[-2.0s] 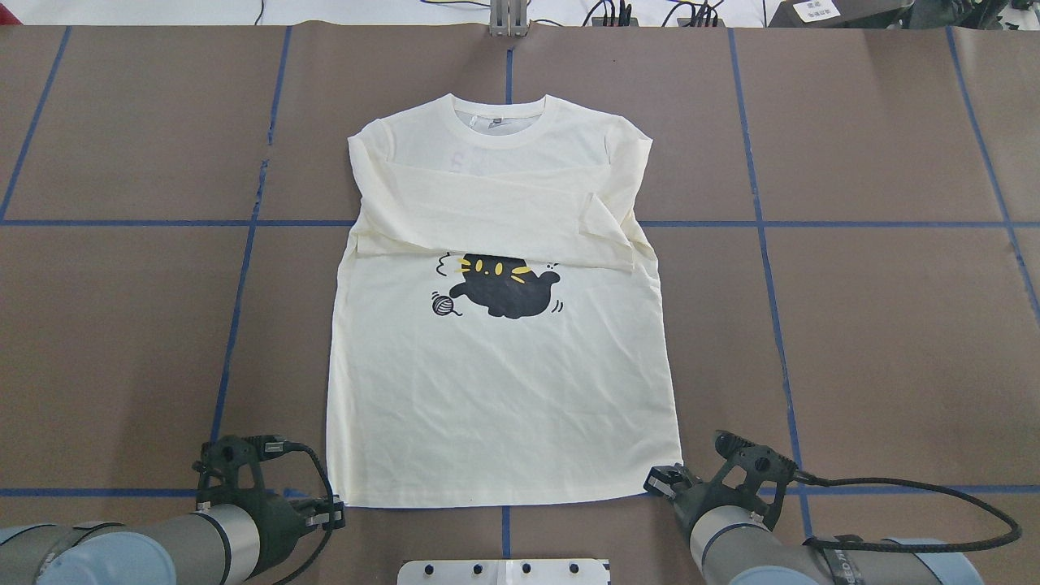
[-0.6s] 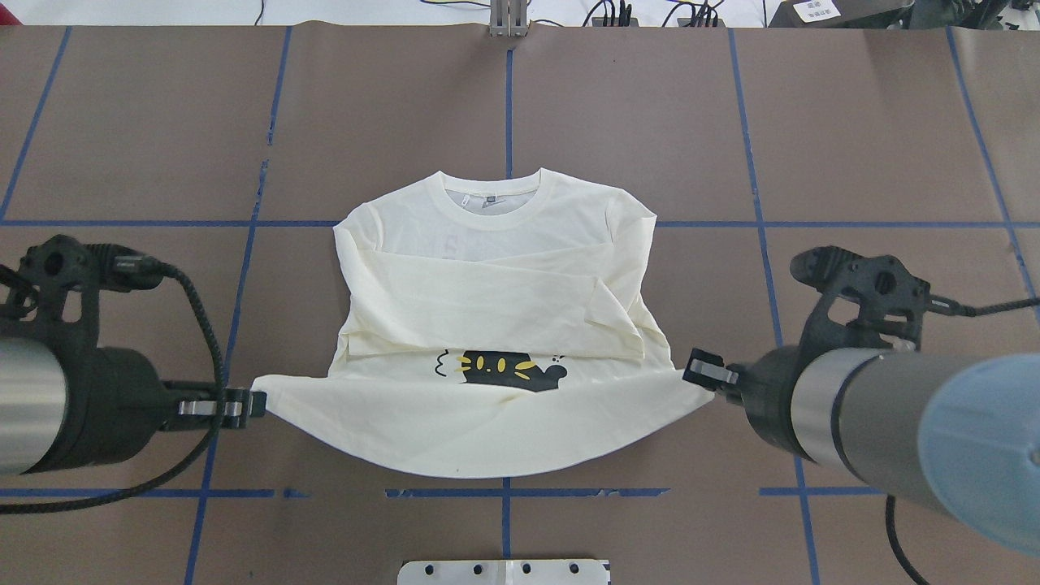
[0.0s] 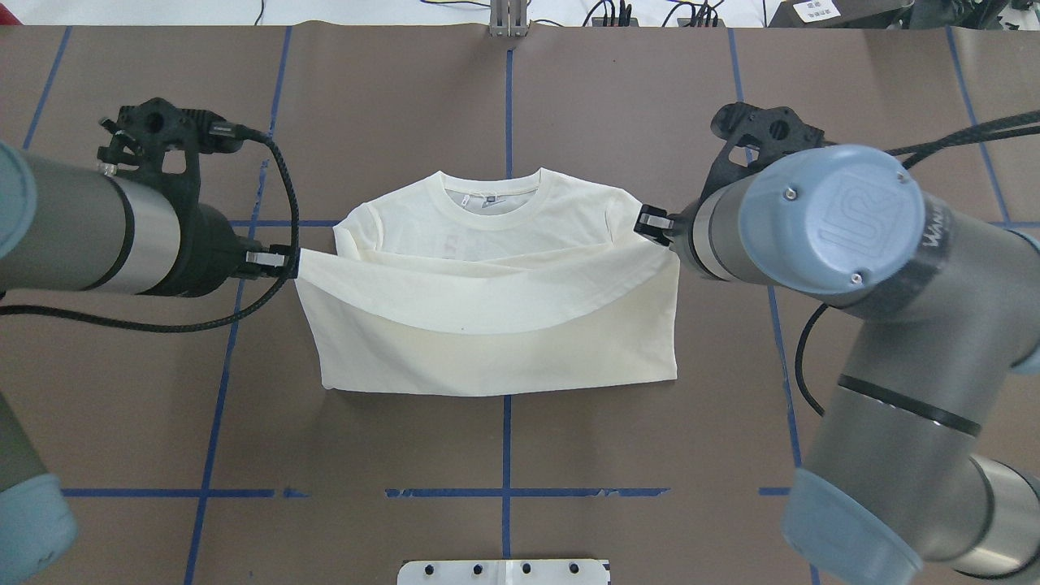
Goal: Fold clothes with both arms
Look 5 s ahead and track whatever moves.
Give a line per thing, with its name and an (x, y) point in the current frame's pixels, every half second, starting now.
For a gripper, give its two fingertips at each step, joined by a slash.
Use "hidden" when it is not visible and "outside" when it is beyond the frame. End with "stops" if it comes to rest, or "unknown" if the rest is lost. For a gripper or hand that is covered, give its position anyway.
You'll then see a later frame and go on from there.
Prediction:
cream T-shirt: (494, 291) (494, 284) (494, 279) (495, 274) stops
robot's left gripper: (285, 267)/(287, 267) (308, 203)/(309, 204) (323, 187)/(324, 187) (325, 194)/(326, 194) (328, 196)/(329, 196) (326, 194)/(348, 196) (317, 267)/(374, 274) (320, 337)/(368, 339) (334, 360)/(368, 363) (344, 365)/(364, 367) (331, 354)/(333, 354)
robot's right gripper: (677, 245)/(679, 246) (656, 180)/(658, 180) (641, 163)/(642, 164) (637, 164)/(639, 164) (648, 157)/(649, 158) (639, 162)/(657, 166) (613, 156)/(670, 164) stops

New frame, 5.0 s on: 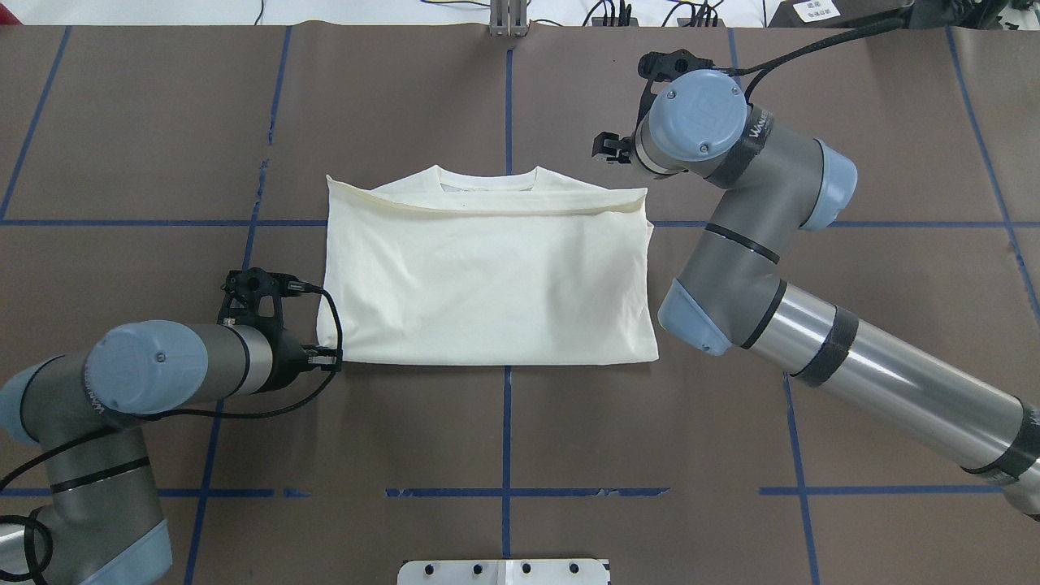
cream T-shirt: (489, 271) (450, 250) (399, 207) (379, 192) (379, 192) (379, 192) (379, 192) (379, 192) (379, 192) (384, 193) (422, 210)
robot's left gripper: (327, 349)/(328, 349) (267, 237)/(268, 238) (276, 100)/(278, 101) (265, 75)/(277, 79) (239, 82)/(287, 96) (232, 84)/(286, 100) (234, 86)/(288, 102) (235, 87)/(289, 103) (236, 89)/(290, 105) (239, 92)/(293, 107) (248, 98)/(301, 113)
robot's right gripper: (613, 157)/(673, 165) (612, 158)/(671, 167) (609, 157)/(668, 166) (590, 165)/(649, 176) (514, 158)/(566, 179) (478, 170)/(510, 184) (475, 185)/(502, 197) (476, 194)/(498, 203) (482, 200)/(492, 204) (485, 200)/(486, 201) (526, 227)/(527, 228)

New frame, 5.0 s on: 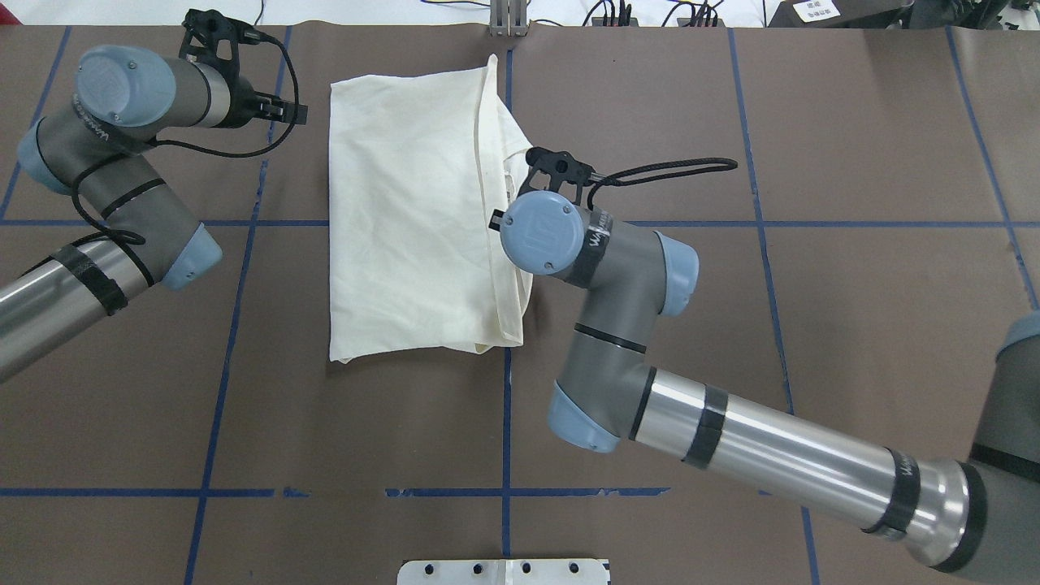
cream T-shirt: (429, 213) (481, 245) (494, 253) (494, 253) (494, 253) (494, 253) (494, 253) (494, 253) (494, 253) (504, 257) (517, 272)
robot's left gripper: (248, 99)/(302, 113) (254, 101)/(307, 116) (257, 105)/(310, 119) (260, 107)/(312, 122) (274, 123)/(326, 135) (281, 128)/(332, 139) (280, 128)/(332, 140) (281, 129)/(333, 140) (282, 130)/(334, 142) stops
robot's right gripper: (532, 233)/(533, 234) (591, 282)/(592, 282) (590, 289)/(609, 293) (546, 341)/(604, 332) (538, 393)/(594, 368) (557, 387)/(579, 374) (557, 396)/(573, 386) (563, 400)/(576, 393) (569, 389)/(570, 389) (612, 389)/(613, 389) (626, 415)/(630, 415)

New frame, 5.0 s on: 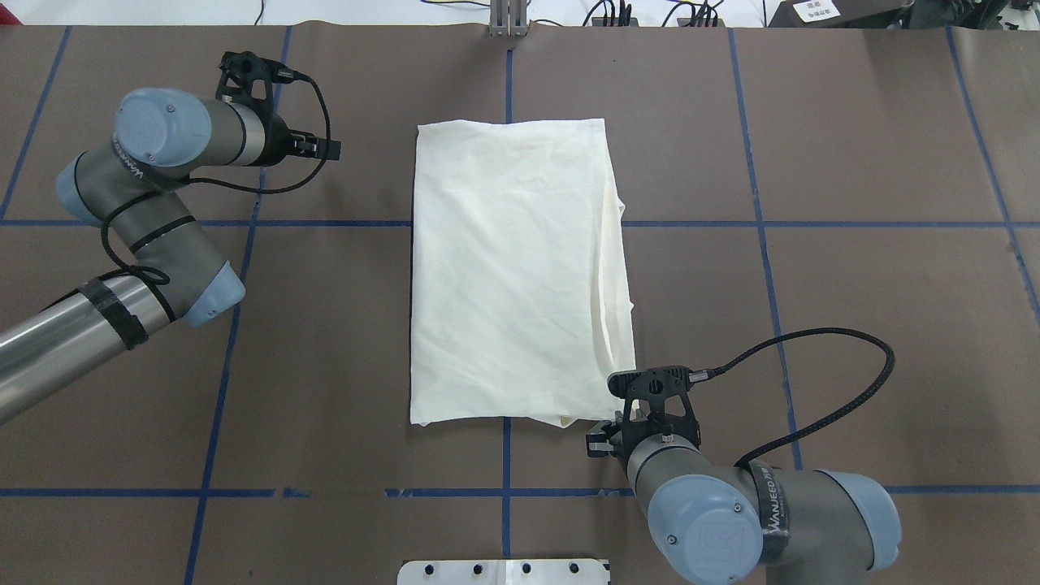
robot's left gripper: (284, 138)/(335, 149) (286, 140)/(338, 152) (308, 156)/(360, 160) (336, 258)/(385, 244) (380, 370)/(423, 343) (396, 404)/(431, 378) (410, 413)/(444, 389) (420, 413)/(454, 389) (432, 406)/(451, 393) stops
robot's right gripper: (623, 416)/(632, 415) (587, 397)/(645, 390) (546, 367)/(609, 375) (550, 339)/(606, 367) (559, 323)/(612, 355) stops

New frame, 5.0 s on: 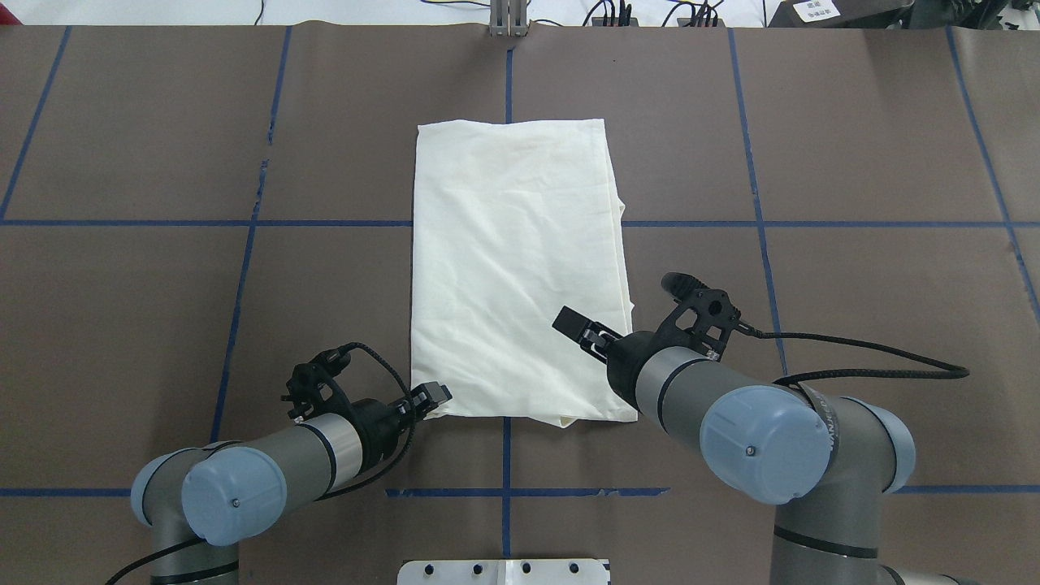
robot's right gripper: (564, 319)/(617, 352) (564, 322)/(616, 355) (566, 356)/(613, 391) (576, 381)/(618, 414) (577, 384)/(618, 416) (574, 382)/(611, 411) (576, 375)/(604, 398) (570, 370)/(605, 398) (563, 372)/(611, 409) (561, 376)/(608, 413) (560, 374)/(603, 408)

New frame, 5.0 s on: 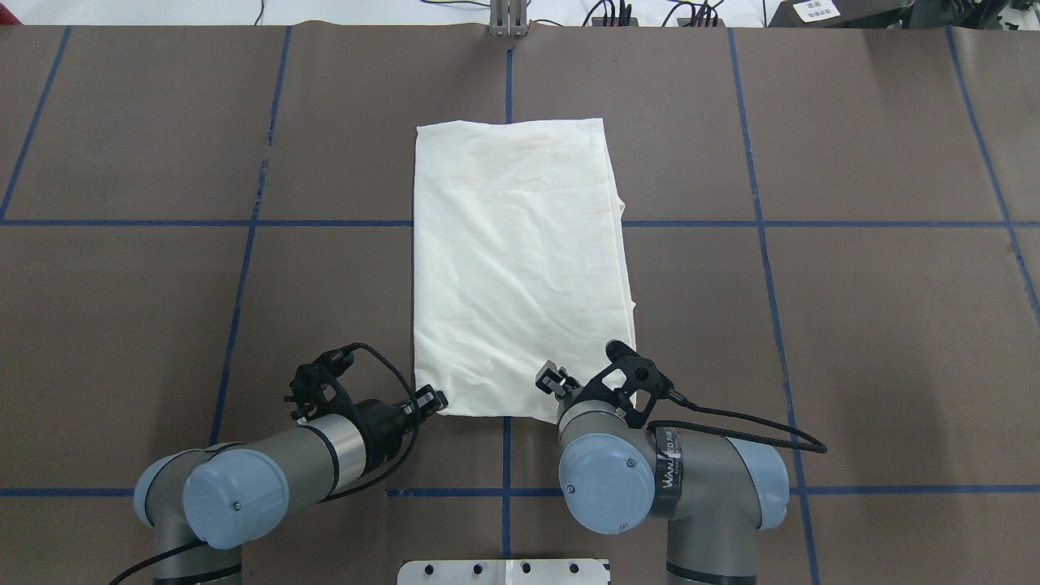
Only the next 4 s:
cream T-shirt: (518, 273) (518, 273) (518, 273) (518, 273) (515, 292) (510, 323) (508, 325) (506, 312) (504, 299)
robot's left gripper: (443, 398)/(444, 397) (442, 398)/(444, 397) (442, 399)/(444, 398) (443, 397)/(445, 396) (440, 395)/(441, 394) (417, 415)/(419, 414) (416, 376)/(418, 375) (416, 311)/(418, 310) (415, 276)/(417, 275)
robot's right gripper: (560, 374)/(602, 407) (557, 369)/(597, 400) (567, 374)/(579, 383) (569, 373)/(571, 375) (573, 378)/(576, 380) (584, 409)/(587, 412) (563, 359)/(565, 362) (555, 311)/(558, 313) (548, 283)/(550, 285)

